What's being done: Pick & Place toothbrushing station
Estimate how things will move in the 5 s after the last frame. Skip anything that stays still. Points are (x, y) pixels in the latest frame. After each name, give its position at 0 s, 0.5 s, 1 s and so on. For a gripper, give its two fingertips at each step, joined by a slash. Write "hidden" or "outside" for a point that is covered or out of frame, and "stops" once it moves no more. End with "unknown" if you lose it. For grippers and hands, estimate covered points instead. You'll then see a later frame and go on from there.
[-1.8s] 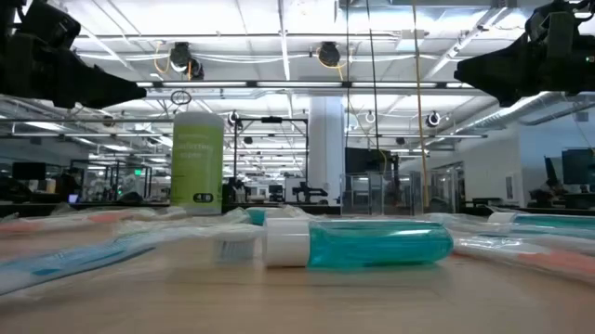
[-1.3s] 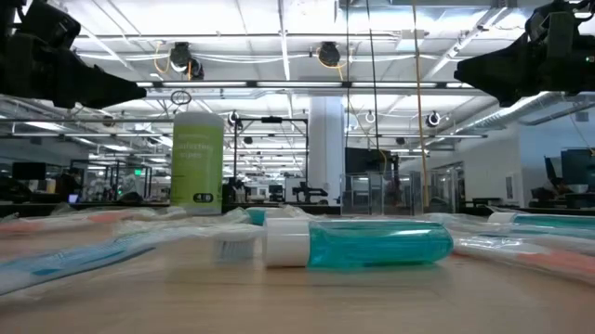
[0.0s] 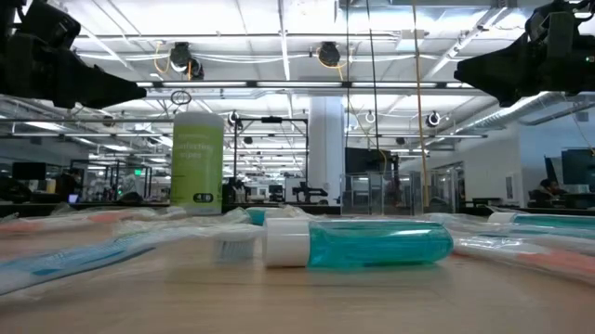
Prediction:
wrapped purple toothbrush: (156, 216) (156, 216) (156, 216) (156, 216) (156, 216) (156, 216) (156, 216) (156, 216) (156, 216) (156, 216) (179, 186)
robot's left gripper: (148, 93)/(138, 88) (148, 93)/(138, 88) (149, 76)/(141, 70) (144, 36)/(133, 29) (138, 24)/(119, 11) (164, 75)/(167, 64) (169, 126)/(177, 121) (157, 183)/(170, 184) (156, 214)/(168, 214) (164, 215)/(165, 215) (221, 176)/(221, 176)
robot's right gripper: (458, 88)/(455, 94) (458, 87)/(455, 94) (458, 75)/(455, 81) (465, 41)/(463, 48) (467, 39)/(470, 44) (452, 5)/(450, 12) (357, 101)/(361, 103) (351, 131)/(355, 134) (354, 137)/(359, 141) stops

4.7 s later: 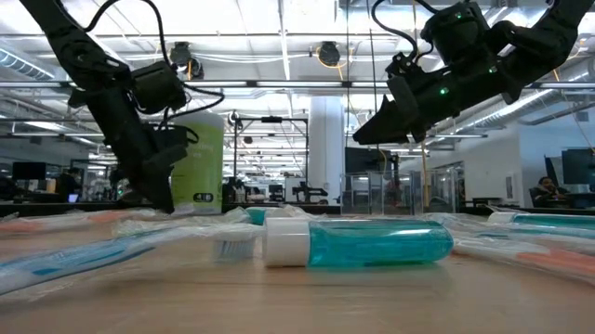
wrapped purple toothbrush: (156, 216) (194, 166) (232, 115) (257, 83) (262, 82) (268, 86) (276, 90) (279, 96) (292, 117) (340, 126) (360, 129)
robot's left gripper: (173, 211)/(174, 210) (248, 136)/(248, 136) (272, 57)/(272, 57) (276, 58)/(276, 58) (280, 56)/(280, 56) (290, 59)/(290, 59) (291, 59)/(291, 58) (291, 63)/(291, 62) (286, 84)/(289, 79) (284, 92)/(288, 87) (284, 91)/(288, 87)
robot's right gripper: (355, 137)/(360, 141) (339, 112)/(344, 117) (296, 54)/(297, 62) (296, 36)/(294, 48) (294, 38)/(294, 51) (294, 30)/(293, 44) (293, 34)/(293, 42) (293, 41)/(293, 44) (297, 67)/(298, 70) (344, 75)/(345, 76) (367, 76)/(369, 77)

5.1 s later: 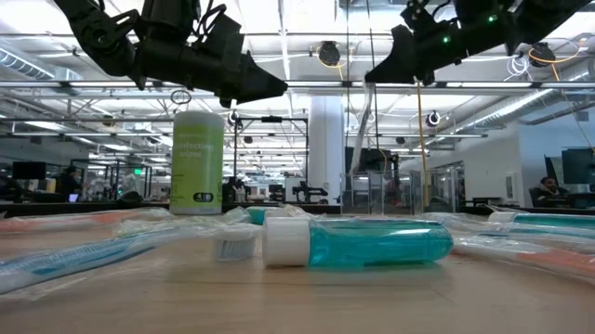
wrapped purple toothbrush: (363, 129) (367, 164) (368, 169) (371, 168) (374, 170) stops
small teal mouthwash bottle: (266, 216) (266, 216) (266, 216) (266, 216) (266, 216) (266, 216) (266, 216) (266, 216) (282, 207) (309, 154) (313, 91)
robot's left gripper: (284, 91)/(288, 87) (284, 91)/(288, 87) (284, 92)/(288, 87) (279, 113)/(281, 111) (267, 140)/(262, 138) (269, 137)/(263, 135) (280, 197)/(259, 207) (274, 224)/(256, 231) (282, 215)/(273, 220) (315, 145)/(311, 152) (317, 92)/(317, 94)
robot's right gripper: (367, 80)/(368, 81) (366, 116)/(368, 116) (365, 124)/(370, 125) (376, 115)/(385, 116) (366, 82)/(373, 87) (366, 80)/(372, 84) (365, 79)/(372, 83) (365, 79)/(371, 83) (365, 79)/(371, 83) (344, 61)/(343, 65) (328, 78)/(326, 80)

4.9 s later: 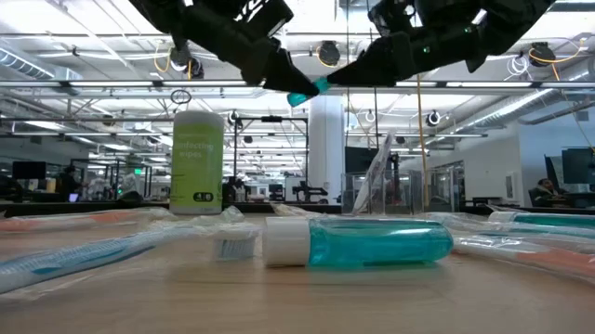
small teal mouthwash bottle: (312, 89) (316, 99) (320, 108) (324, 118) (359, 116) (388, 144) (393, 170) (398, 190) stops
robot's left gripper: (317, 91)/(317, 93) (315, 93)/(316, 96) (313, 94)/(315, 97) (313, 92)/(315, 97) (253, 73)/(251, 77) (199, 77)/(197, 75) (202, 97)/(198, 93) stops
robot's right gripper: (329, 77)/(327, 80) (327, 81)/(327, 82) (327, 82)/(327, 83) (337, 105)/(336, 106) (381, 109)/(377, 108) (396, 135)/(394, 136) (407, 163)/(405, 164) (402, 169)/(401, 168) (396, 137)/(395, 141) (373, 118)/(373, 120) (385, 108)/(375, 111)

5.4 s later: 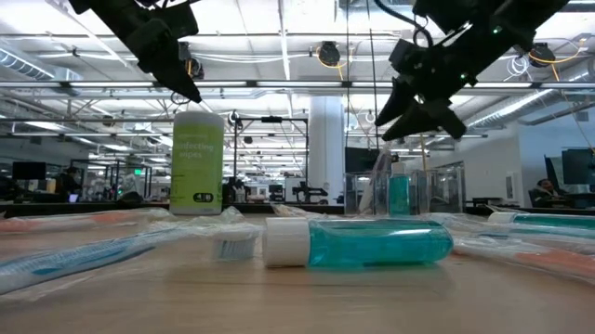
wrapped orange toothbrush: (318, 217) (318, 217) (318, 217) (318, 217) (318, 217) (318, 217) (317, 212) (323, 211) (336, 166) (403, 118) (416, 134)
robot's left gripper: (201, 102)/(198, 96) (201, 102)/(198, 96) (201, 102)/(198, 96) (201, 101)/(199, 95) (211, 92)/(212, 84) (198, 104)/(196, 98) (198, 104)/(196, 98) (198, 104)/(196, 98) (198, 104)/(196, 98) (201, 102)/(199, 96) (208, 95)/(208, 88)
robot's right gripper: (383, 138)/(378, 125) (383, 136)/(381, 125) (361, 104)/(364, 96) (341, 127)/(343, 132) (279, 153)/(285, 153) (276, 196)/(284, 197) (287, 204)/(293, 204) (284, 209)/(284, 209) (286, 140)/(286, 140) (374, 83)/(374, 83) (409, 78)/(409, 78)

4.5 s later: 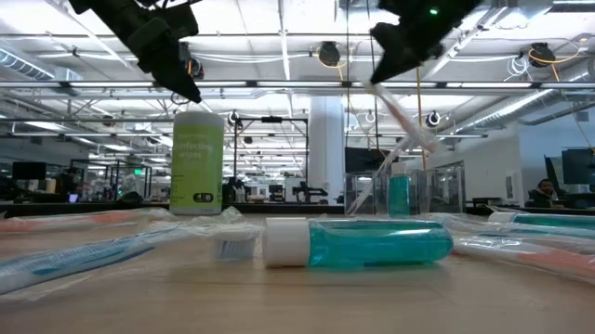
wrapped orange toothbrush: (403, 118) (416, 134) (429, 149) (430, 159) (431, 167) stops
wrapped white toothbrush: (203, 222) (203, 222) (203, 222) (203, 222) (203, 222) (203, 222) (203, 222) (203, 222) (203, 222) (256, 184) (310, 146)
robot's left gripper: (201, 102)/(199, 96) (208, 95)/(208, 88) (208, 95)/(207, 89) (208, 95)/(207, 89) (208, 95)/(207, 89) (210, 107)/(212, 97) (209, 161)/(221, 151) (213, 206)/(233, 192) (222, 225)/(240, 214) (261, 206)/(265, 202) (332, 113)/(332, 112)
robot's right gripper: (374, 83)/(374, 83) (409, 78)/(409, 78) (415, 103)/(415, 103) (427, 118)/(430, 118) (423, 107)/(431, 108) (402, 93)/(405, 97) (392, 90)/(394, 93) (392, 90)/(393, 94) (396, 100)/(397, 103) (395, 93)/(397, 96) (395, 93)/(397, 96)

